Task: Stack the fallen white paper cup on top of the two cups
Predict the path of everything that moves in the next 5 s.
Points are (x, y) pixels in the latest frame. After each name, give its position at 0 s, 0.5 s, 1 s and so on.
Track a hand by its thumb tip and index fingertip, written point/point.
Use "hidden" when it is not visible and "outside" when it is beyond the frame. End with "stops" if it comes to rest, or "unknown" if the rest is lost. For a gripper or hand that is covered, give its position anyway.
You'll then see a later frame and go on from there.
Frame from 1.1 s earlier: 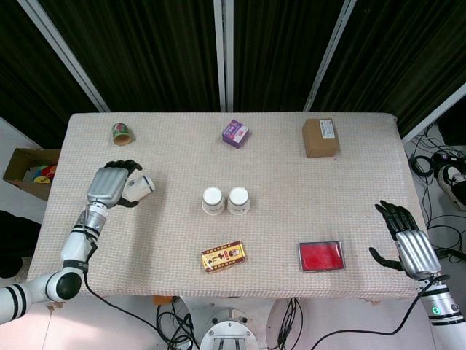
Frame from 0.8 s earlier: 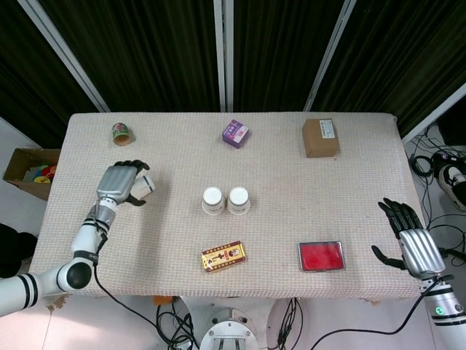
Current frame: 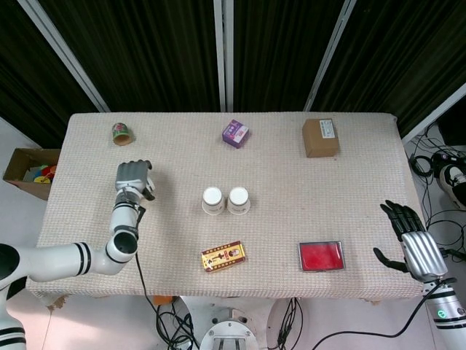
white paper cup: (138, 189) (138, 189) (145, 180) (171, 173) (205, 183) (226, 188) (228, 188) (228, 189) (226, 189) stops
left robot hand: (154, 198)/(151, 168) (149, 196)/(146, 166) (154, 188)/(152, 164) (175, 183)/(173, 159) (208, 191)/(206, 165) (229, 196)/(228, 170) (231, 196)/(230, 170) (231, 197)/(230, 172) (228, 198)/(227, 172) (225, 197)/(224, 168) (221, 197)/(221, 159)

